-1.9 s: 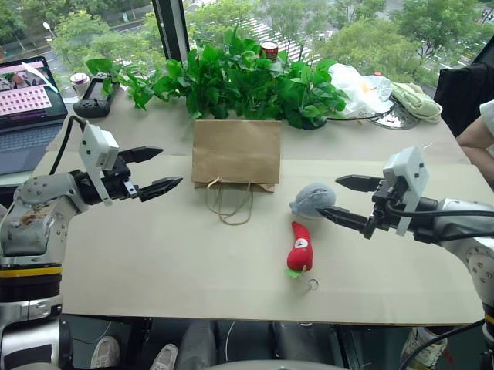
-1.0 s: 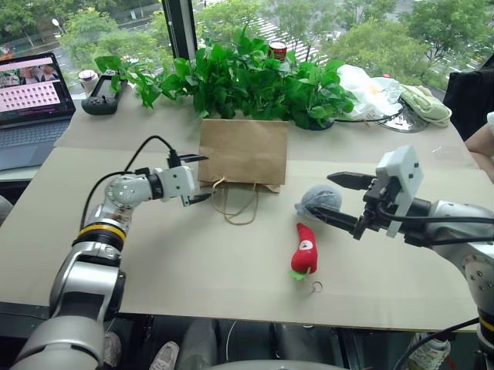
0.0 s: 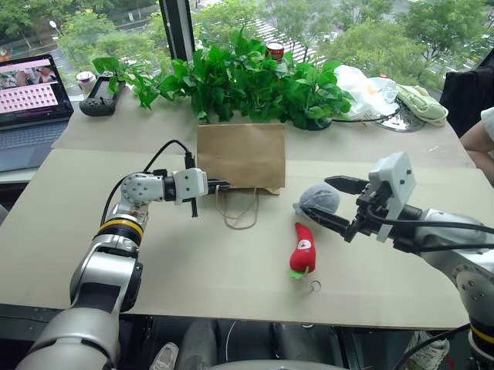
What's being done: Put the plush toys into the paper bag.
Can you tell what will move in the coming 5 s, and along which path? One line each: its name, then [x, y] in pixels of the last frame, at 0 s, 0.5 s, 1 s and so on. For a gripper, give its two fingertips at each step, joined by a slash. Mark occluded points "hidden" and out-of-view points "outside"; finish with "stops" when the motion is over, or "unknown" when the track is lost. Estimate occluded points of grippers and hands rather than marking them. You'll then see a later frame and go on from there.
brown paper bag: [241, 157] [238, 163] [236, 168] [239, 168] [244, 167] [243, 165] [243, 163] stops
gray-blue round plush toy: [315, 200] hidden hidden [315, 200] [315, 200] [317, 200] hidden hidden [314, 202] [308, 200] [295, 184]
left gripper: [228, 183]/[231, 186] [226, 176]/[227, 179] [223, 170]/[224, 173] [226, 161]/[227, 165] [231, 143]/[231, 147] [228, 140]/[230, 143] [226, 141]/[228, 144] [226, 141]/[228, 145] [226, 141]/[228, 144] [227, 140]/[228, 143] [230, 136]/[232, 139]
right gripper: [324, 180]/[299, 206] [298, 187]/[283, 203] [272, 195]/[267, 200] [263, 191]/[260, 194] [256, 198]/[253, 201] [258, 194]/[255, 197] [268, 181]/[265, 185] [299, 181]/[286, 189] [322, 188]/[302, 203] [312, 190]/[304, 199] [302, 170]/[294, 179]

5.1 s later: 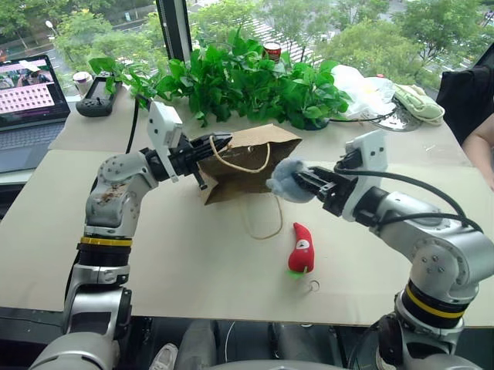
brown paper bag: [246, 162] [248, 163] [252, 162] [253, 163] [252, 163] [253, 164] [253, 164] [254, 164] [257, 166] [260, 169] [263, 173]
gray-blue round plush toy: [292, 181] [267, 186] [262, 170] [253, 163] [255, 160] [256, 161] [256, 161] [257, 161] [261, 162] [266, 168] [271, 173]
red chili plush toy: [300, 251] [300, 251] [300, 251] [300, 251] [300, 251] [308, 253] [312, 238] [297, 212] [263, 195] [262, 190] [260, 185]
left gripper: [231, 135]/[232, 138] [232, 132]/[233, 135] [235, 133]/[235, 136] [235, 134]/[237, 137] [234, 134]/[235, 137] [235, 136]/[237, 139] [237, 133]/[239, 136] [237, 133]/[239, 136] [239, 134]/[241, 138] [242, 137]/[244, 140] [246, 139]/[247, 143]
right gripper: [299, 166]/[292, 175] [278, 170]/[268, 180] [269, 156]/[261, 166] [262, 146]/[254, 157] [313, 190]/[286, 207] [314, 239]/[289, 262] [314, 236]/[300, 248] [303, 212]/[292, 220] [270, 192]/[258, 204] [268, 182]/[253, 202] [267, 172]/[249, 199]

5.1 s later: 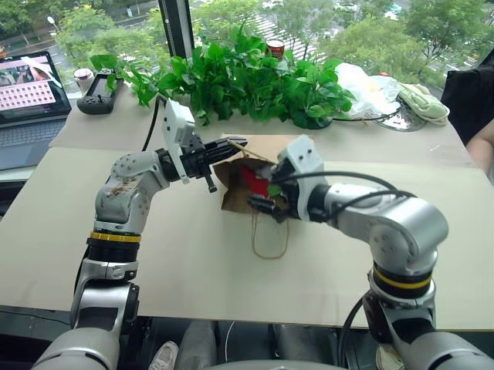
brown paper bag: [264, 173] [266, 176] [266, 175] [264, 176] [262, 173] [261, 164] [260, 153] [261, 157] stops
gray-blue round plush toy: [272, 174] [275, 179] [276, 180] [279, 183] [277, 179] [270, 168] [262, 155] stops
red chili plush toy: [260, 184] [260, 186] [259, 183] [255, 181] [254, 178] [260, 167] [269, 155] [267, 157] stops
left gripper: [246, 140]/[248, 143] [244, 140]/[246, 143] [242, 139]/[243, 142] [239, 139]/[241, 142] [240, 139]/[242, 142] [243, 128]/[245, 131] [246, 115]/[249, 118] [248, 125]/[251, 129] [233, 121]/[244, 127] [204, 139]/[220, 144] [211, 160]/[227, 174]
right gripper: [267, 170]/[248, 199] [260, 196]/[237, 220] [250, 220]/[225, 235] [241, 214]/[222, 234] [242, 216]/[237, 220] [264, 191]/[261, 194] [293, 159]/[289, 161] [294, 154]/[287, 159] [304, 128]/[276, 144] [321, 128]/[293, 149] [291, 176]/[283, 183]

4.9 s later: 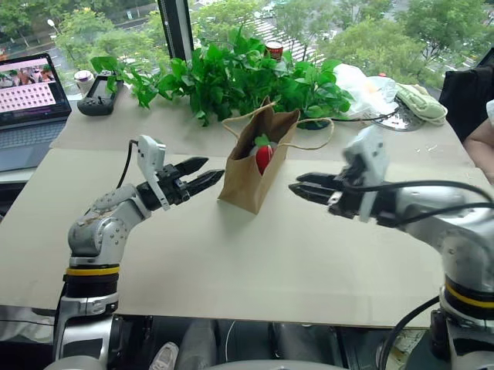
brown paper bag: [259, 157] [262, 158] [258, 158] [257, 158] [261, 157] [258, 154] [254, 142] [247, 217] stops
red chili plush toy: [264, 157] [263, 156] hidden hidden hidden hidden hidden [252, 212] [252, 217] stops
left gripper: [208, 158]/[225, 170] [220, 170]/[235, 187] [227, 169]/[242, 186] [232, 167]/[249, 184] [238, 167]/[248, 177] [238, 170]/[241, 173] [228, 160]/[232, 163] [211, 212]/[215, 217] [215, 217]/[219, 222] [205, 207]/[207, 220] [192, 195]/[190, 217]
right gripper: [296, 179]/[289, 187] [267, 166]/[262, 169] [256, 167]/[252, 170] [250, 166]/[247, 169] [247, 166]/[244, 168] [259, 167]/[256, 170] [316, 175]/[313, 177] [338, 182]/[337, 185] [335, 185]/[333, 188] stops

